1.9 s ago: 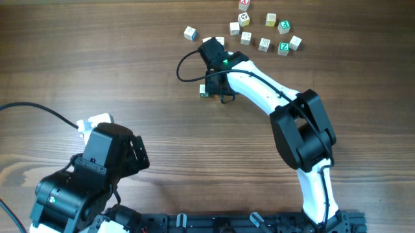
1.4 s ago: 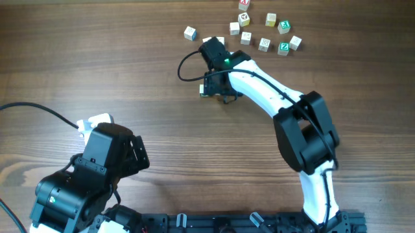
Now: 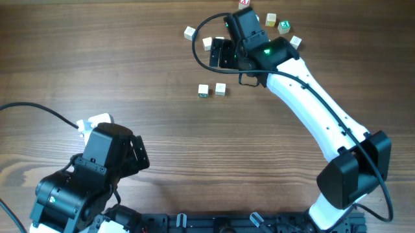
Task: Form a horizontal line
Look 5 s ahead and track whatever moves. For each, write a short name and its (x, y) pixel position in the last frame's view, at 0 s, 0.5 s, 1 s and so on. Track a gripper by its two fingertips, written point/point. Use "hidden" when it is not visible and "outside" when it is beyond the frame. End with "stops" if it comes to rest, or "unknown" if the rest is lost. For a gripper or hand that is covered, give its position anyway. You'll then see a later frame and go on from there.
white block with blue side: hidden hidden (264, 45) (264, 45) hidden hidden hidden hidden (252, 69) (253, 68) (259, 67)
block with green Z: hidden hidden (283, 49) (283, 49) (284, 53) (295, 65) (295, 65) (295, 65) hidden hidden (295, 65)
robot's right gripper: (215, 51)/(248, 54) (237, 26)/(265, 31) (243, 32)/(271, 29) (248, 29)/(274, 19) (251, 43)/(272, 34) (258, 47)/(271, 40) (261, 44)/(268, 41) (260, 47)/(267, 45) (246, 65)/(253, 64) (249, 69)/(256, 69) (254, 63)/(262, 64)

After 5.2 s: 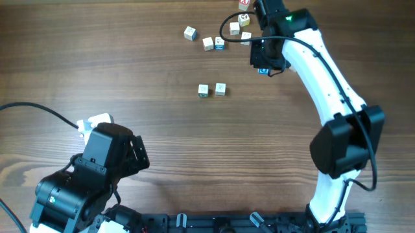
white block with blue side: (263, 68) (259, 64) (242, 61) (239, 69) (238, 73) (241, 74) (248, 75) (255, 77) (240, 81) (234, 83) (232, 84)
robot's right gripper: (260, 63)/(269, 64) (256, 57)/(265, 60) (236, 57)/(242, 60) (236, 67)/(242, 70) (237, 69)/(243, 71) (241, 70)/(250, 73) (246, 69)/(259, 73) (256, 72)/(260, 73) (234, 74)/(240, 77) (236, 70)/(250, 76) (240, 80)/(258, 85)

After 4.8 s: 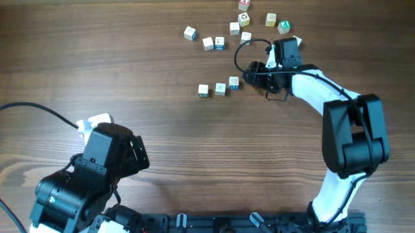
robot's right gripper: (245, 76)/(260, 82) (237, 86)/(260, 91) (243, 74)/(274, 82) (226, 77)/(257, 77) (233, 81)/(265, 76) (233, 77)/(264, 73) (224, 76)/(254, 75) (216, 73)/(242, 77) (225, 81)/(240, 86) (228, 85)/(238, 87) (226, 90)/(234, 92)

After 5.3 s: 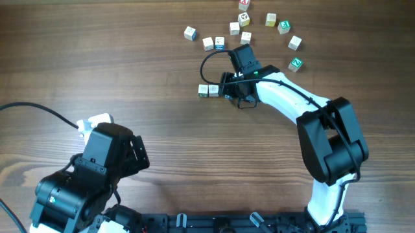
white block with blue side: (229, 93) (229, 93) (229, 93) hidden hidden hidden (222, 91) (220, 92) (219, 92) hidden hidden
robot's right gripper: (221, 88)/(238, 92) (220, 74)/(247, 80) (234, 81)/(236, 82) (244, 97)/(244, 97) (236, 93)/(237, 93) (231, 91)/(232, 91) (229, 88)/(230, 88) (228, 90)/(229, 91) (217, 69)/(217, 69) (183, 88)/(183, 88) (186, 89)/(186, 89)

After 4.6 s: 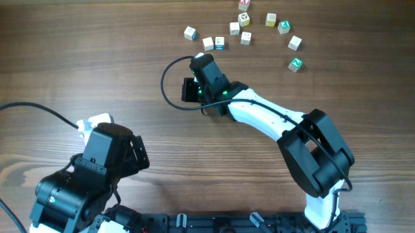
robot's right gripper: (184, 88)/(185, 88) (187, 88)/(187, 88) (192, 90)/(192, 90) (195, 92)/(195, 92) (196, 93)/(196, 93) (189, 87)/(189, 87) (224, 90)/(224, 90) (226, 105)/(226, 105) (222, 100)/(222, 100) (221, 97)/(221, 97) (221, 97)/(221, 97)

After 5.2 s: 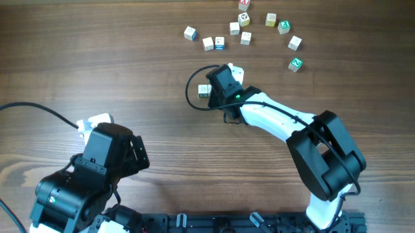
robot's left gripper: (98, 157)/(138, 146) (98, 157)/(137, 146) (98, 157)/(137, 146) (98, 157)/(137, 146) (98, 157)/(137, 146) (98, 157)/(137, 146) (98, 157)/(137, 146) (97, 131)/(133, 118) (98, 125)/(131, 117) (103, 128)/(135, 120) (104, 127)/(137, 121)
robot's right gripper: (221, 97)/(221, 97) (238, 91)/(238, 91) (259, 63)/(296, 71) (346, 62)/(376, 87) (350, 108)/(376, 120) (334, 114)/(366, 127) (332, 115)/(369, 126) stops

